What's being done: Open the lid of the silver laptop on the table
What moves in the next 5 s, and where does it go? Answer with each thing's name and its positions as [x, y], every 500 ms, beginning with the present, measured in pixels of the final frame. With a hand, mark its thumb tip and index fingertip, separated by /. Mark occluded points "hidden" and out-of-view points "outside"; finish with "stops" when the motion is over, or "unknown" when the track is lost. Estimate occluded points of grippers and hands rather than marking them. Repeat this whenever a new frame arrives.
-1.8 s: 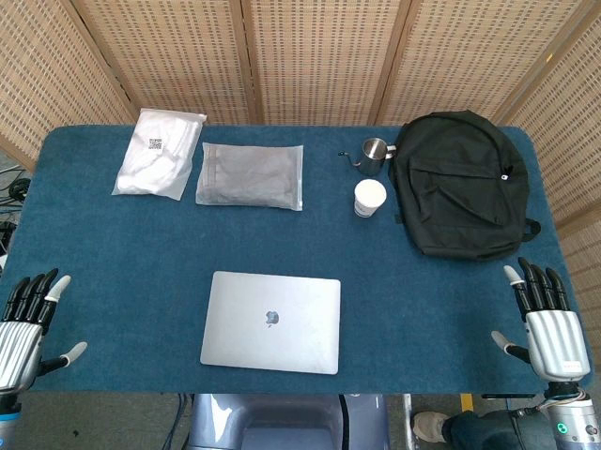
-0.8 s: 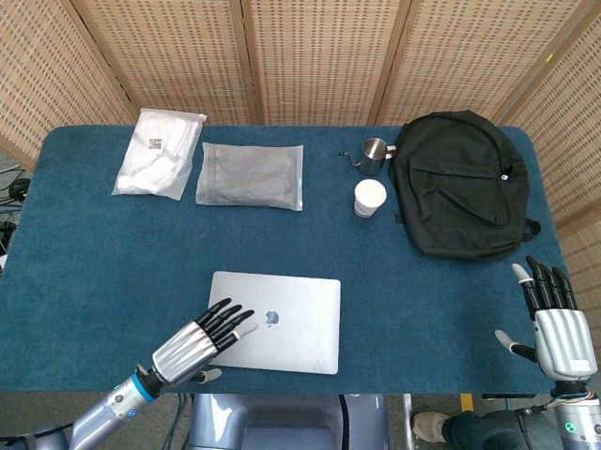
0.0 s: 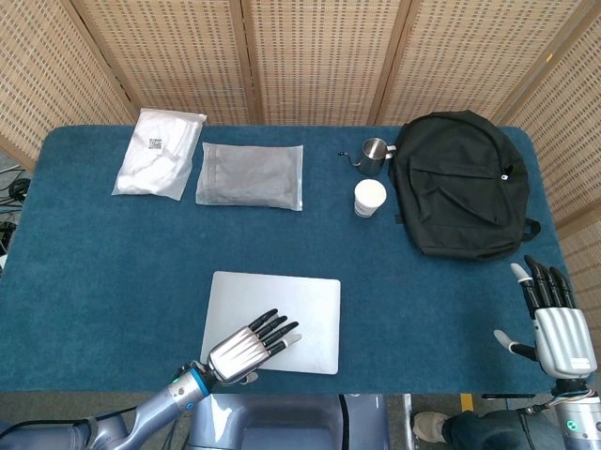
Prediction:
silver laptop: [271, 323] [271, 323] [271, 323] [271, 323] [271, 322] [273, 317] [276, 309] [280, 295] [282, 280] [281, 268] [283, 263]
left robot hand: [256, 376]/[300, 337] [262, 374]/[307, 337] [265, 374]/[311, 337] [268, 373]/[313, 337] [269, 372]/[314, 334] [273, 368]/[313, 333] [278, 357]/[314, 328] [282, 336]/[315, 303] [285, 317]/[313, 281] [283, 303]/[310, 267] [285, 293]/[314, 258]
right robot hand: [496, 331]/[513, 265] [498, 331]/[516, 264] [497, 331]/[515, 264] [497, 331]/[515, 263] [497, 331]/[514, 263] [496, 331]/[513, 263] [496, 331]/[513, 263] [495, 331]/[512, 264] [493, 332]/[509, 265] [484, 336]/[494, 271] [455, 346]/[446, 297]

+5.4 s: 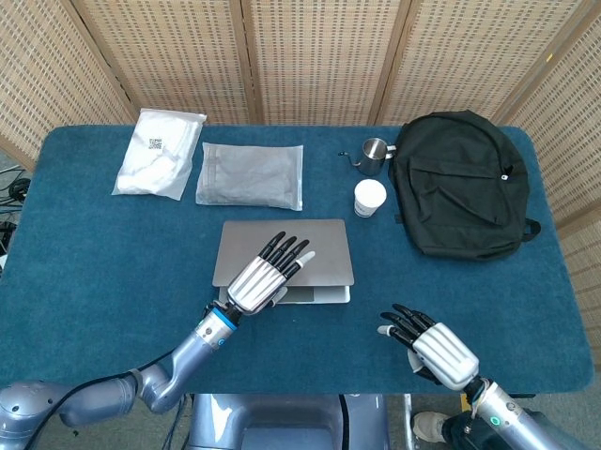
silver laptop: [284, 262] [283, 262] [282, 262] [282, 261] [281, 259] [281, 257] [281, 256] [282, 255] [282, 251] [284, 241] [285, 233]
left robot hand: [285, 289]/[314, 253] [283, 283]/[310, 247] [280, 279]/[307, 243] [281, 279]/[308, 242] [279, 274]/[306, 237] [276, 265]/[301, 225] [268, 253]/[291, 211] [253, 237]/[273, 193] [244, 210]/[260, 165] [241, 192]/[254, 144] [230, 179]/[239, 130]
right robot hand: [409, 352]/[379, 329] [373, 336]/[348, 317] [348, 329]/[326, 306] [342, 329]/[320, 305] [339, 330]/[319, 306] [341, 328]/[322, 305] [344, 326]/[325, 304] [347, 324]/[329, 302] stops

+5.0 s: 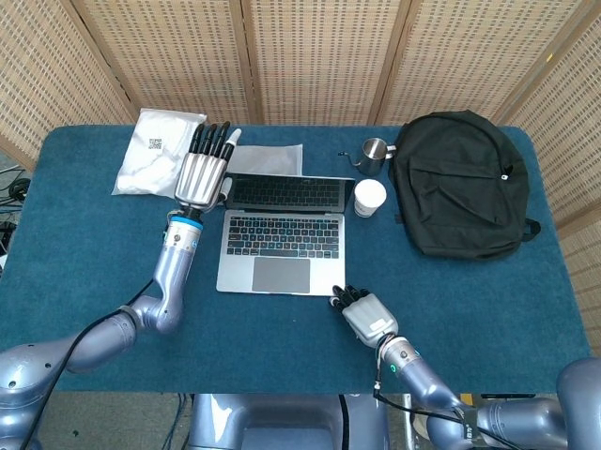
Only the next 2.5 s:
left robot hand: [230, 179]/[239, 130] [225, 172]/[232, 123] [224, 169]/[229, 118] [221, 172]/[226, 119] [177, 207]/[172, 132] [113, 286]/[98, 216]
right robot hand: [350, 323]/[332, 300] [353, 321]/[333, 299] [356, 320]/[337, 298] [362, 311]/[341, 285] [415, 273]/[394, 240] [482, 291]/[496, 225]

